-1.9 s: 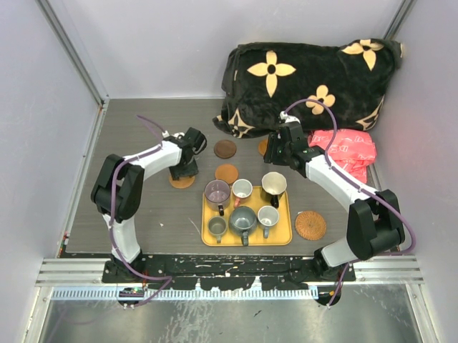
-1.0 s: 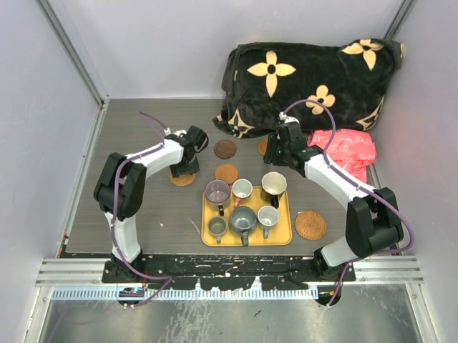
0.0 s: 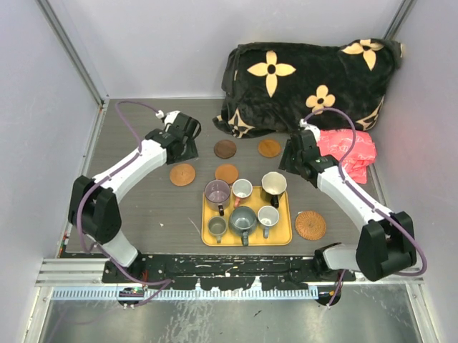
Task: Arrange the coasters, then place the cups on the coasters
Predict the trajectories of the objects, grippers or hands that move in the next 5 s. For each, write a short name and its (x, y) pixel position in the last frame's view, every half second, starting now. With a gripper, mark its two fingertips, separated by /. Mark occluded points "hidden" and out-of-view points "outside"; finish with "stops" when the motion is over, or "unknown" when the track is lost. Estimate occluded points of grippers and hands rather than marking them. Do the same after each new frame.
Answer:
woven rattan coaster: (311, 225) (311, 225) (311, 225) (311, 225) (310, 224) (304, 207) (299, 188) (295, 178) (288, 175) (278, 174) (277, 174)
robot's left gripper: (176, 159)/(191, 155) (170, 165)/(185, 161) (170, 173)/(185, 170) stops
robot's right gripper: (282, 164)/(293, 167) (297, 181)/(308, 187) (301, 208)/(311, 215) (302, 215)/(312, 223) (301, 218)/(311, 226) (294, 203)/(304, 209) (289, 181)/(298, 186) (285, 169)/(294, 175) (273, 168)/(282, 172) (267, 168)/(276, 172) (268, 161)/(278, 165)

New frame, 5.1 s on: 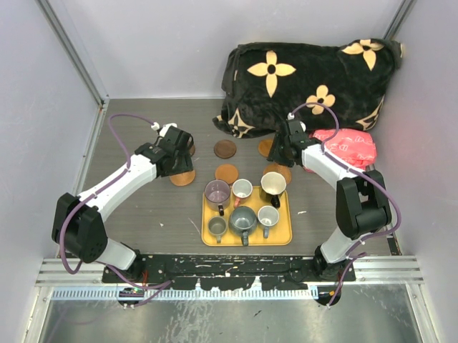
robot's left gripper: (173, 171)/(188, 168) (173, 171)/(188, 168) (173, 171)/(188, 168) (173, 171)/(188, 168) (172, 171)/(187, 168) (172, 171)/(187, 168) (172, 171)/(187, 168) (172, 171)/(188, 167) (169, 170)/(187, 167) (158, 169)/(184, 164) (153, 169)/(179, 165)
robot's right gripper: (269, 160)/(279, 163) (274, 166)/(284, 168) (272, 172)/(282, 174) (264, 171)/(273, 172) (263, 170)/(273, 171) (267, 169)/(277, 170) (268, 168)/(278, 170) (268, 166)/(278, 168) (270, 152)/(282, 154) (275, 144)/(288, 145) (279, 159)/(292, 160)

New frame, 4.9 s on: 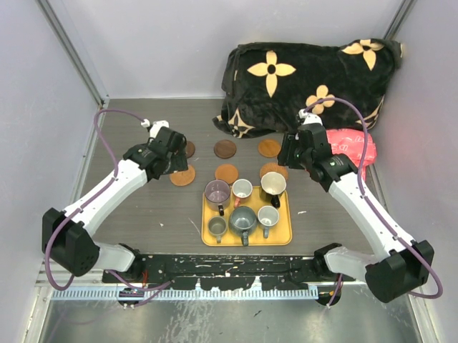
black mug with cream interior: (273, 187) (273, 187) (273, 187) (273, 187) (273, 187) (274, 187) (275, 187) (277, 188) (280, 189) (280, 187) (278, 176)
robot's right gripper: (279, 157)/(292, 158) (277, 176)/(290, 177) (272, 194)/(284, 194) (274, 199)/(285, 199) (274, 200)/(284, 200) (276, 202)/(284, 202) (277, 204)/(283, 204) (278, 203)/(283, 203) (279, 199)/(284, 198) (279, 199)/(284, 199) (277, 188)/(282, 188)

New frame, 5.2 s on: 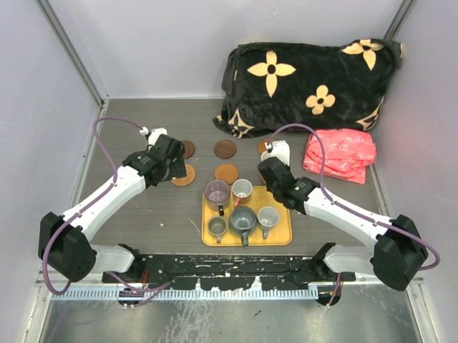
black mug with cream interior: (273, 166) (273, 151) (272, 140) (271, 139) stops
robot's right gripper: (272, 178)/(277, 177) (279, 159)/(283, 159) (269, 150)/(274, 150) (270, 147)/(274, 147) (269, 148)/(273, 148) (269, 148)/(274, 148) (270, 147)/(274, 147) (269, 147)/(275, 147) (267, 146)/(276, 146) (268, 142)/(278, 143) (264, 155)/(274, 155)

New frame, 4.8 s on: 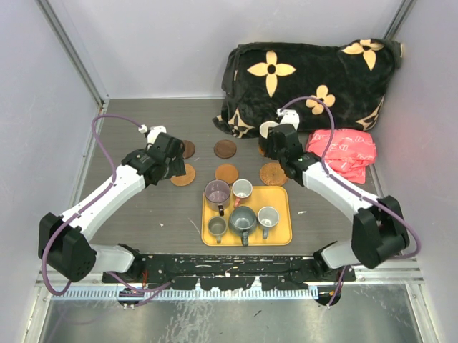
small grey cup with white interior: (268, 218) (268, 218) (268, 218) hidden (268, 218) (268, 218) (268, 218) (269, 217) (272, 217) (272, 199) (283, 168)
robot's right gripper: (268, 146)/(278, 146) (259, 180)/(269, 179) (257, 214)/(267, 214) (255, 231)/(264, 231) (262, 232)/(271, 233) (263, 232)/(271, 233) (265, 231)/(273, 232) (266, 230)/(272, 231) (268, 229)/(272, 230) (269, 210)/(274, 211) (279, 180)/(283, 181)

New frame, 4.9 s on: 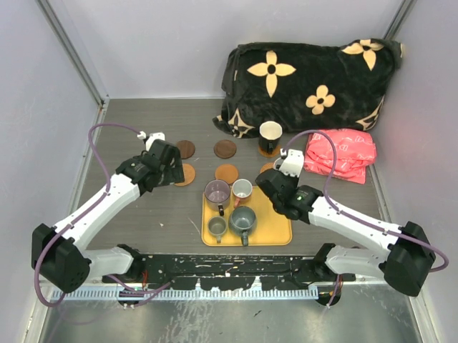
robot's left gripper: (152, 180)/(178, 176) (153, 179)/(179, 175) (153, 179)/(179, 175) (153, 178)/(179, 175) (153, 178)/(179, 175) (153, 178)/(179, 175) (153, 178)/(179, 174) (158, 180)/(184, 176) (166, 185)/(193, 183) (180, 196)/(204, 196) (199, 203)/(220, 203)
robot's right gripper: (279, 181)/(283, 182) (274, 174)/(278, 174) (272, 174)/(276, 175) (273, 177)/(277, 177) (272, 177)/(278, 178) (273, 178)/(282, 179) (270, 172)/(280, 173) (264, 182)/(274, 182) (260, 180)/(277, 180) (255, 177)/(280, 177) (257, 176)/(283, 176)

